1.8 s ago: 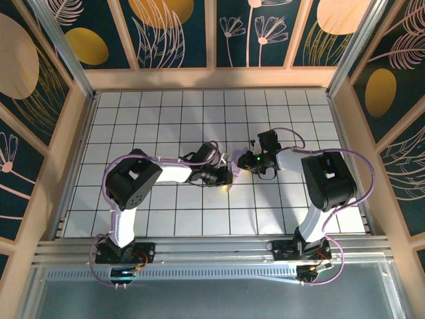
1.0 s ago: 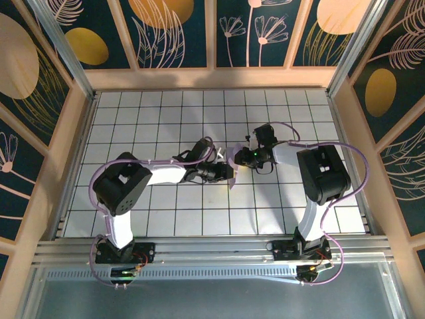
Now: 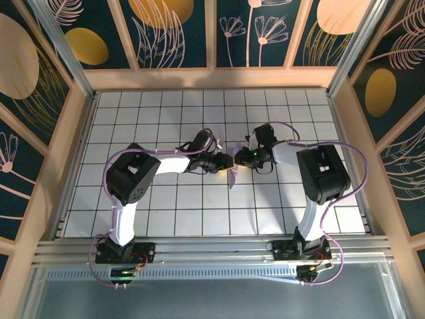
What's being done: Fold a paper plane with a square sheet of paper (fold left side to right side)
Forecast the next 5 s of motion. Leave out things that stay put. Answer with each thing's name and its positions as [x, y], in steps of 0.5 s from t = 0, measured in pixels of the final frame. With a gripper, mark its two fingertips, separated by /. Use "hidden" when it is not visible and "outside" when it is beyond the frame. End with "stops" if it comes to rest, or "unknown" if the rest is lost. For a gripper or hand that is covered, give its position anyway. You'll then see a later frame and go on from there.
robot's right gripper: [235, 163]/[240, 164] [235, 163]/[240, 164] [235, 163]/[240, 164] [235, 163]/[240, 164] [235, 163]/[239, 164] [235, 163]/[239, 164] [234, 162]/[239, 164] [234, 161]/[239, 162] [242, 152]/[244, 153] [236, 150]/[237, 150] [237, 151]/[238, 151]

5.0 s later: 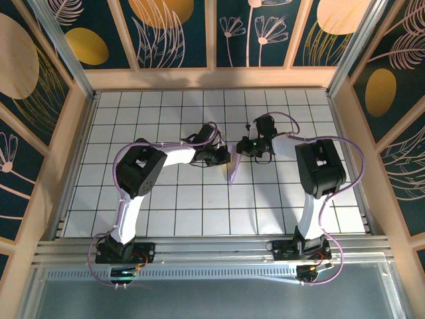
robot's left gripper: [228, 160]/[228, 160] [229, 160]/[229, 160] [228, 160]/[229, 160] [220, 156]/[222, 156] [234, 172]/[234, 172] [235, 174]/[235, 174] [234, 175]/[234, 175] stops
robot's right gripper: [237, 151]/[237, 151] [238, 154]/[239, 154] [240, 156]/[240, 156] [240, 156]/[241, 156] [241, 156]/[241, 157] [241, 156]/[241, 157] [241, 156]/[241, 157] [241, 157]/[241, 157] [241, 157]/[241, 157] [242, 156]/[242, 156] [238, 161]/[239, 162]

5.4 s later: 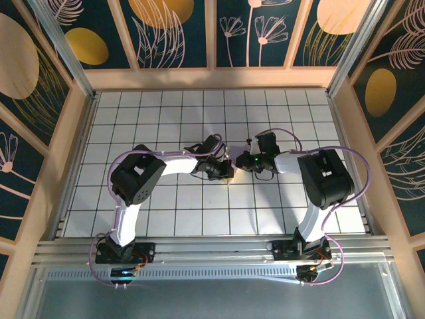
robot's right gripper: [235, 165]/[235, 165] [235, 164]/[236, 164] [240, 156]/[240, 156] [247, 146]/[247, 146] [255, 138]/[255, 138] [235, 165]/[235, 165] [233, 168]/[233, 168] stops

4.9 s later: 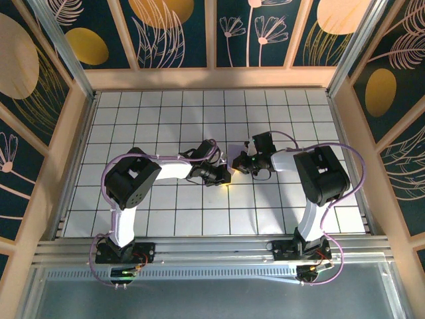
robot's left gripper: [230, 182]/[230, 182] [230, 182]/[230, 182] [230, 183]/[230, 183] [224, 186]/[224, 186] [226, 180]/[226, 180] [231, 177]/[231, 177] [230, 177]/[230, 177] [229, 181]/[229, 181] [227, 185]/[227, 185] [226, 192]/[226, 192] [208, 158]/[213, 157]
robot's right gripper: [232, 168]/[232, 168] [232, 168]/[232, 168] [232, 168]/[232, 168] [231, 168]/[231, 168] [231, 168]/[231, 168] [231, 168]/[231, 168] [231, 168]/[231, 168] [230, 169]/[230, 169] [229, 169]/[230, 169] [229, 169]/[229, 169] [230, 142]/[234, 143]

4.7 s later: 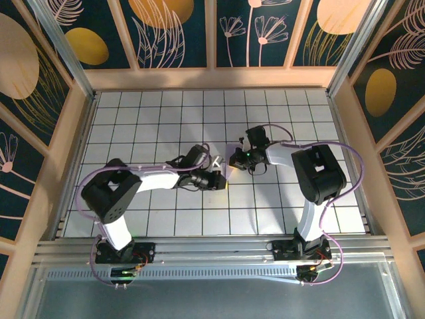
purple folded paper: [232, 158] [231, 159] [231, 159] [230, 160] [232, 158] [232, 154] [232, 150] [231, 149] [229, 149] [228, 150] [225, 154]
robot's left gripper: [226, 186]/[226, 186] [197, 151]/[206, 149] [178, 150]/[191, 145] [176, 152]/[190, 147] [174, 152]/[188, 146] [176, 146]/[190, 138] [210, 145]/[216, 141] [215, 146]/[218, 143] [217, 149]/[220, 147] stops
robot's right gripper: [230, 165]/[230, 165] [230, 141]/[238, 142] [225, 154]/[236, 152] [227, 157]/[236, 155] [235, 155]/[236, 155] [254, 135]/[254, 136] [241, 145]/[241, 145] [240, 144]/[240, 144] [238, 145]/[238, 145] [236, 146]/[236, 146] [236, 147]/[236, 148]

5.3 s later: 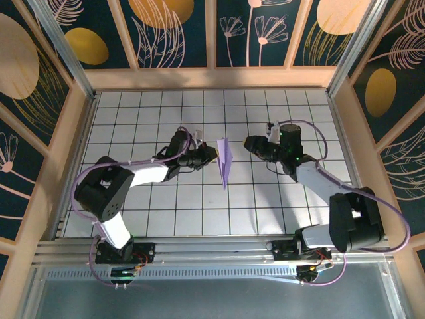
purple folded paper: [224, 160] [223, 167] [223, 167] [224, 170] [225, 174] [225, 174] [225, 175] [224, 176] [223, 177] stops
robot's left gripper: [218, 155]/[218, 155] [217, 161]/[217, 161] [217, 160]/[217, 160] [219, 161]/[219, 161] [218, 166]/[218, 166] [218, 166]/[218, 166] [218, 166]/[218, 166] [217, 167]/[217, 167] [215, 170]/[215, 170] stops
robot's right gripper: [243, 143]/[248, 146] [225, 171]/[232, 172] [218, 174]/[225, 175] [218, 171]/[226, 172] [221, 172]/[229, 174] [218, 175]/[227, 177] [223, 176]/[229, 177] [223, 178]/[227, 179] [222, 179]/[227, 181] [219, 177]/[227, 179] [220, 185]/[226, 186]

